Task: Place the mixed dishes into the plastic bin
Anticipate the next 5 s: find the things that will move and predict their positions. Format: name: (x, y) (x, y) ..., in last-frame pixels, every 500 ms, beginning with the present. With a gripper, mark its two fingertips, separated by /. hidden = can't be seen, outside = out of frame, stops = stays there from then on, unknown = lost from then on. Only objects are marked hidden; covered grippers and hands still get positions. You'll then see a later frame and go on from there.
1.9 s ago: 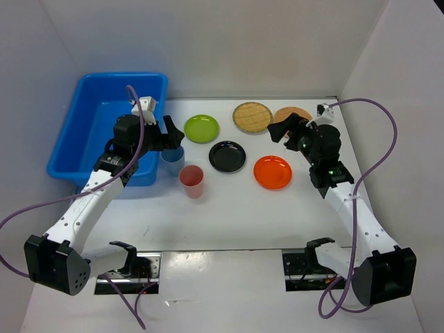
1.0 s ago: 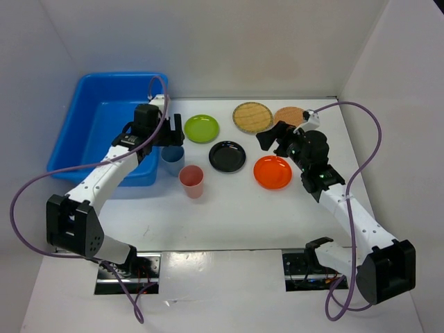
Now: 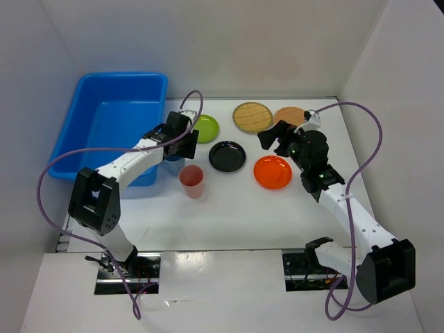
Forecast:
blue cup: (173, 160) (176, 158) (142, 121) (111, 134) (103, 140) (90, 150) (80, 157) (80, 157) hidden (80, 157) (80, 157)
robot's left gripper: (179, 151)/(193, 154) (186, 152)/(186, 152) (145, 116)/(145, 116) (125, 130)/(125, 130) (118, 120)/(118, 120) (94, 142)/(94, 142) (92, 154)/(92, 154) (80, 154)/(100, 145) (116, 110)/(141, 110) (180, 146)/(199, 156) (176, 162)/(194, 170)
robot's right gripper: (259, 133)/(278, 138) (260, 133)/(278, 139) (254, 137)/(272, 142) (231, 145)/(249, 146) (228, 141)/(246, 140) (223, 139)/(240, 138) (222, 142)/(240, 141) (223, 143)/(241, 141) (228, 140)/(247, 140) (249, 129)/(270, 133) (266, 128)/(286, 134)

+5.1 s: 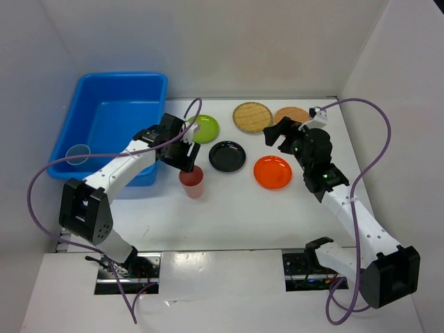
pink cup: (191, 182) (192, 175) (165, 135) (92, 115) (73, 135) (75, 142) (75, 146) (83, 149) (81, 146) stops
robot's left gripper: (177, 163)/(193, 170) (187, 173)/(187, 173) (145, 116)/(145, 116) (70, 129)/(70, 129) (61, 141)/(61, 141) (62, 148)/(62, 148) (63, 154)/(63, 154) (70, 160)/(76, 155) (55, 157)/(74, 142) (120, 109)/(141, 111) (196, 137)/(213, 142)
robot's right gripper: (266, 128)/(286, 134) (266, 128)/(286, 134) (258, 132)/(278, 138) (253, 133)/(273, 139) (252, 135)/(272, 140) (253, 134)/(274, 139) (253, 134)/(274, 139) (250, 137)/(271, 141) (246, 140)/(266, 143) (252, 139)/(271, 146) (269, 129)/(285, 142)

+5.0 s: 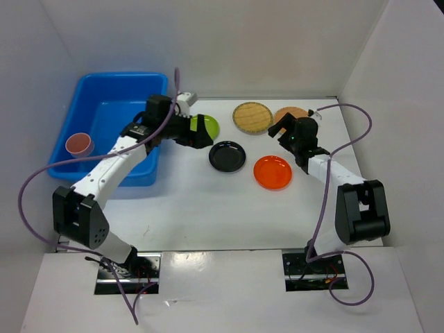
yellow bamboo plate: (253, 117) (253, 117) (253, 117) (252, 117) (250, 115) (250, 118) (247, 110) (237, 106) (237, 107) (223, 115) (197, 101)
robot's left gripper: (196, 137)/(213, 142) (209, 135)/(227, 139) (213, 134)/(230, 138) (211, 134)/(228, 137) (208, 132)/(225, 135) (210, 130)/(224, 129) (214, 123)/(225, 121) (208, 121)/(218, 119) (196, 111)/(205, 113) (206, 119)/(210, 120) (205, 115)/(205, 115)
robot's right gripper: (269, 129)/(285, 142) (259, 137)/(267, 148) (259, 126)/(264, 136) (261, 122)/(264, 130) (262, 124)/(262, 125) (262, 126)/(263, 126) (263, 111)/(263, 112) (254, 110)/(255, 110) (256, 110)/(256, 110) (240, 117)/(240, 117) (236, 118)/(242, 120)

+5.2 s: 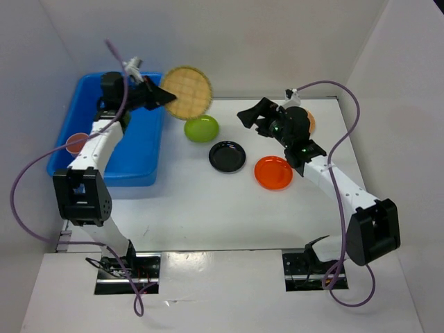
yellow bamboo plate: (186, 92) (137, 95) (130, 111) (133, 115) (134, 116) (134, 117) (134, 117) (134, 117) hidden (134, 117) (134, 117)
orange-brown wicker plate: (295, 121) (295, 121) (295, 121) (295, 121) (295, 121) (295, 121) (295, 121) (293, 120) (287, 116) (270, 108) (250, 108)
robot's left gripper: (175, 96)/(175, 96) (116, 99)/(116, 99) (126, 120)/(126, 120) (123, 124)/(128, 106) (120, 120)/(128, 101) (126, 102)/(141, 89) (149, 104)/(167, 98) (156, 110)/(173, 106) (175, 109)/(190, 106) (203, 120)/(210, 119) (217, 110)/(221, 113)
robot's right gripper: (239, 113)/(255, 120) (268, 127)/(284, 140) (271, 129)/(286, 143) (274, 138)/(289, 153) (289, 134)/(302, 151) (298, 133)/(309, 149) (298, 127)/(305, 141) (299, 131)/(300, 134) (297, 131)/(297, 131) (287, 113)/(287, 113) (265, 115)/(265, 115)

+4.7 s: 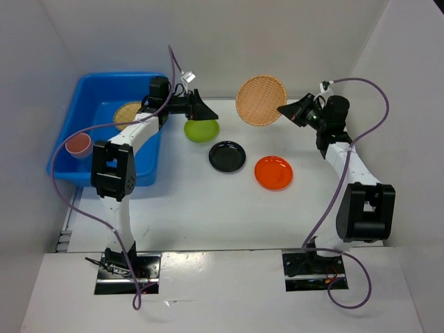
orange-brown wicker plate: (261, 101) (240, 114) (233, 116) (167, 97) (121, 92) (132, 111) (134, 114) (135, 119) (135, 119) hidden (135, 119)
orange plastic plate: (273, 172) (273, 172) (273, 172) (273, 172) (273, 172) (273, 172) (273, 172) (273, 172) (270, 170) (268, 166) (262, 150)
robot's left gripper: (213, 116)/(218, 117) (220, 112)/(224, 116) (222, 118)/(222, 118) (189, 100)/(189, 100) (120, 102)/(120, 102) (132, 120)/(132, 120) (130, 126)/(137, 109) (139, 94)/(157, 86) (152, 104)/(169, 103) (179, 125)/(193, 125) (217, 135)/(223, 136)
robot's right gripper: (279, 109)/(279, 109) (259, 119)/(259, 119) (253, 120)/(253, 120) (258, 113)/(274, 121) (286, 140)/(302, 154) (304, 149)/(315, 169) (293, 167)/(306, 185) (286, 174)/(300, 189) (284, 176)/(287, 179) (284, 170)/(284, 170) (281, 156)/(281, 156)

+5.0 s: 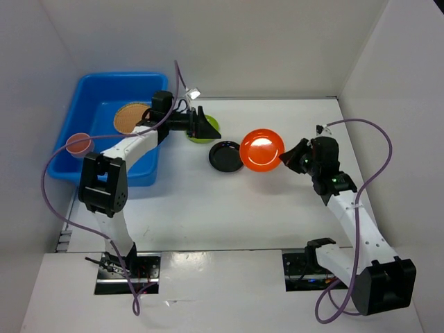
orange plastic plate: (262, 150) (257, 150) (240, 138) (217, 120) (150, 98) (132, 101) (133, 114) (134, 118) stops
black plate: (227, 156) (227, 156) (227, 156) (227, 156) (227, 156) (227, 156) (227, 156) (225, 157) (221, 159) (221, 137) (217, 140)
robot's left gripper: (215, 135)/(221, 136) (232, 145)/(237, 147) (245, 151)/(246, 152) (216, 126)/(217, 126) (123, 87)/(124, 86) (129, 120)/(129, 120) (125, 130)/(134, 113) (115, 116)/(129, 101) (132, 110)/(150, 103) (182, 134)/(194, 134) (202, 141)/(210, 142)
robot's right gripper: (281, 156)/(281, 156) (276, 156)/(276, 156) (271, 157)/(271, 157) (264, 148)/(280, 155) (248, 154)/(263, 160) (242, 156)/(257, 161) (239, 160)/(253, 164) (237, 162)/(247, 165) (238, 158)/(238, 158) (244, 133)/(244, 133) (238, 137)/(238, 137)

